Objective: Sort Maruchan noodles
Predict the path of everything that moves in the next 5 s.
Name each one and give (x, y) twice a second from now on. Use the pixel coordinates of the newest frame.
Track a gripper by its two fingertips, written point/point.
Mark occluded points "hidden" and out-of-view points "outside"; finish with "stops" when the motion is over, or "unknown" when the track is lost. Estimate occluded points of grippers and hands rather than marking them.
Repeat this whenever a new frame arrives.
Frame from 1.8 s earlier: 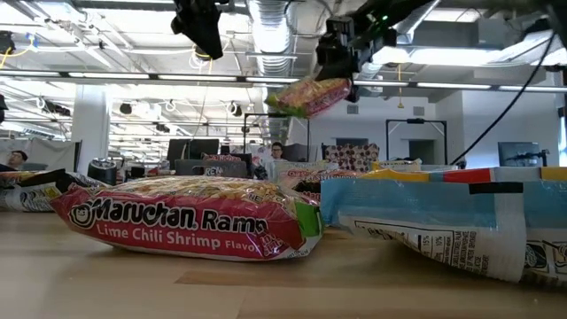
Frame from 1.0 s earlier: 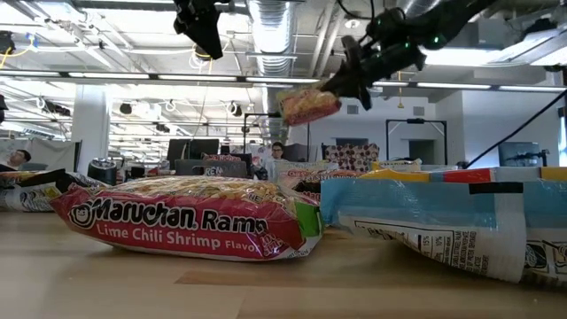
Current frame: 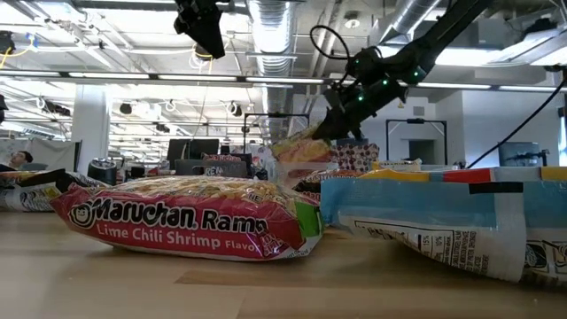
pink and green ramen packet: (302, 149) (301, 154) (302, 158) (303, 164) (301, 165) (299, 164) (289, 172) (290, 175) (292, 178) stops
clear plastic bin: (306, 183) (306, 183) (305, 183) (303, 183) (303, 183) (302, 183) (291, 183) stops
robot's right gripper: (310, 136)/(312, 139) (308, 141)/(311, 143) (308, 142)/(313, 145) (305, 143)/(313, 147) (309, 148)/(314, 150) (311, 150)/(312, 150) (303, 155)/(303, 155) (308, 162)/(313, 163) (291, 129)/(300, 133) (286, 127)/(292, 133) (287, 151)/(295, 157)

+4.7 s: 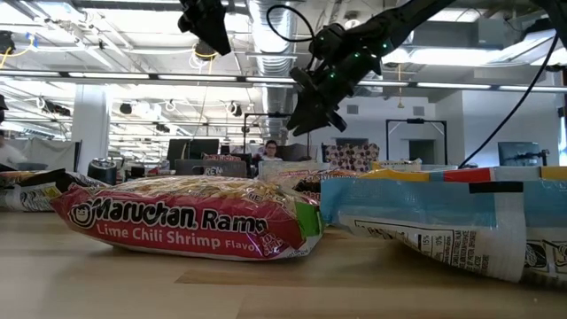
robot's left gripper: (226, 55)/(229, 53) (227, 54)/(230, 52) (226, 55)/(230, 53) (226, 55)/(229, 53) (224, 56)/(227, 54) (214, 46)/(218, 44) (193, 20)/(197, 16) (176, 21)/(179, 16) (178, 13)/(180, 5) stops
robot's right gripper: (286, 128)/(293, 134) (285, 162)/(293, 168) (284, 178)/(293, 181) (283, 176)/(292, 179) (286, 150)/(294, 153) (303, 128)/(311, 132) (346, 124)/(356, 131) (378, 112)/(389, 120) (423, 79)/(425, 96) (476, 10)/(457, 57) outside/(474, 49)

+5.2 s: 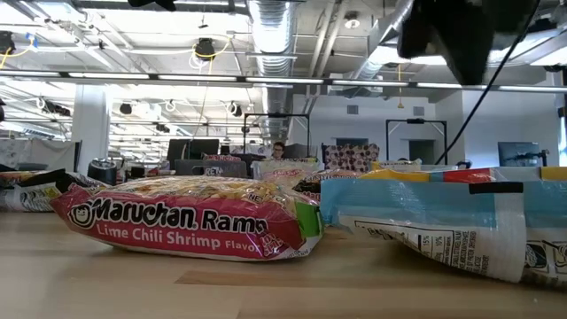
light blue and yellow noodle packet: (470, 222) (470, 222) (481, 226) (480, 233) (490, 231) (521, 216) (512, 215) stops
robot's left gripper: (176, 11)/(177, 2) (175, 12)/(177, 3) (170, 14)/(172, 5) (170, 14)/(172, 5) (170, 14)/(171, 6) (170, 14)/(170, 6) (164, 16)/(165, 8) stops
robot's right gripper: (523, 33)/(480, 90) (500, 126)/(440, 158) (534, 249)/(469, 242) (499, 260)/(497, 259) (510, 216)/(509, 216) (558, 190)/(557, 189) (562, 154)/(562, 154) (540, 120)/(539, 120) (485, 84)/(485, 87) (471, 83)/(459, 104) (490, 109)/(451, 131)

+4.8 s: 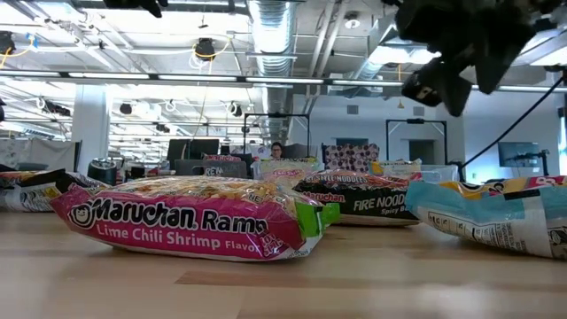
light blue and yellow noodle packet: (509, 215) (509, 215) (509, 215) (514, 220) (519, 225) (521, 214) (517, 179) (501, 145) (439, 118) (420, 119) (412, 127)
robot's right gripper: (483, 93)/(452, 117) (501, 143)/(459, 161) (514, 159)/(459, 177) (493, 152)/(437, 169) (502, 209)/(445, 220) (494, 248)/(464, 253) (532, 234)/(531, 234) (470, 125)/(469, 126) (399, 99)/(399, 99) (389, 98)/(389, 98) (392, 107)/(392, 107)

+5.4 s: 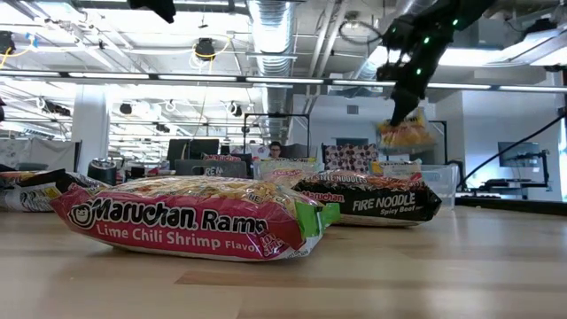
light blue and yellow noodle packet: (406, 134) (404, 151) (403, 165) (404, 170) (404, 173) stops
robot's left gripper: (174, 22)/(176, 16) (175, 23)/(178, 18) (175, 24)/(178, 18) (175, 24)/(177, 18) (172, 25)/(174, 20) (171, 26)/(174, 20) (168, 27)/(173, 20) (149, 27)/(158, 17) (128, 30)/(139, 18) (88, 79)/(99, 72) (63, 139)/(75, 134)
robot's right gripper: (389, 124)/(389, 124) (386, 147)/(386, 147) (388, 157)/(389, 155) (388, 150)/(389, 147) (385, 145)/(386, 141) (401, 147)/(403, 147) (399, 148)/(401, 149) (400, 145)/(402, 148) (399, 142)/(402, 146) (398, 135)/(402, 142) (404, 128)/(410, 137)

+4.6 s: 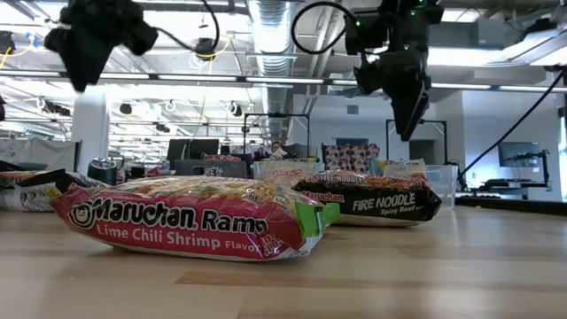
black and white noodle packet: (46, 191) (46, 191) (46, 192) (49, 192) (57, 170) (67, 135) (114, 115) (171, 100) (206, 104) (216, 130) (211, 170)
robot's left gripper: (81, 91)/(92, 84) (62, 151)/(76, 146) (49, 185)/(65, 184) (54, 187)/(58, 187) (60, 158)/(60, 158) (67, 115)/(67, 115) (145, 77)/(145, 77) (192, 72)/(192, 72) (210, 76)/(210, 76) (235, 107)/(235, 107) (238, 140)/(238, 140)
robot's right gripper: (398, 134)/(403, 141) (407, 126)/(412, 135) (410, 116)/(411, 129) (398, 115)/(402, 128) (391, 113)/(395, 126) (384, 113)/(389, 126) (379, 115)/(385, 127) (346, 119)/(358, 129) (345, 128)/(359, 136) (348, 131)/(362, 138) (349, 131)/(362, 138)

